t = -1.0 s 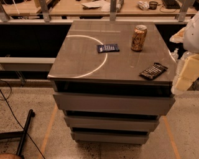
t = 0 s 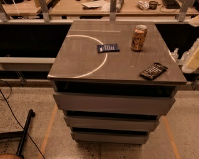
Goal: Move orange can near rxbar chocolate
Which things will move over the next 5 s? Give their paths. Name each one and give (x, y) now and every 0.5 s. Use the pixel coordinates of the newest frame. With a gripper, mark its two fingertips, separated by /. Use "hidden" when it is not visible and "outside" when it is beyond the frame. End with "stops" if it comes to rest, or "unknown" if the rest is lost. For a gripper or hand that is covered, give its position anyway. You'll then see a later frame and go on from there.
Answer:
white robot gripper with yellow fingers: (185, 70)/(190, 22) (182, 56)/(190, 12) (176, 43)/(188, 7) (172, 42)/(185, 7) (163, 40)/(177, 8) (153, 37)/(169, 10) (144, 37)/(161, 13) (136, 39)/(152, 19) (131, 41)/(144, 25) (133, 38)/(143, 25) (134, 35)/(142, 24)

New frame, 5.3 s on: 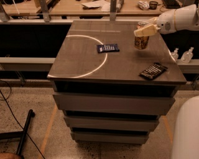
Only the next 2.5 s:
orange can: (142, 35) (148, 39) (149, 46) (148, 53) (145, 55) (145, 55)
white robot gripper with yellow fingers: (136, 33)/(141, 24) (141, 37)/(147, 27) (143, 43)/(148, 34) (143, 50)/(148, 41) (144, 60)/(151, 41) (156, 61)/(165, 38)

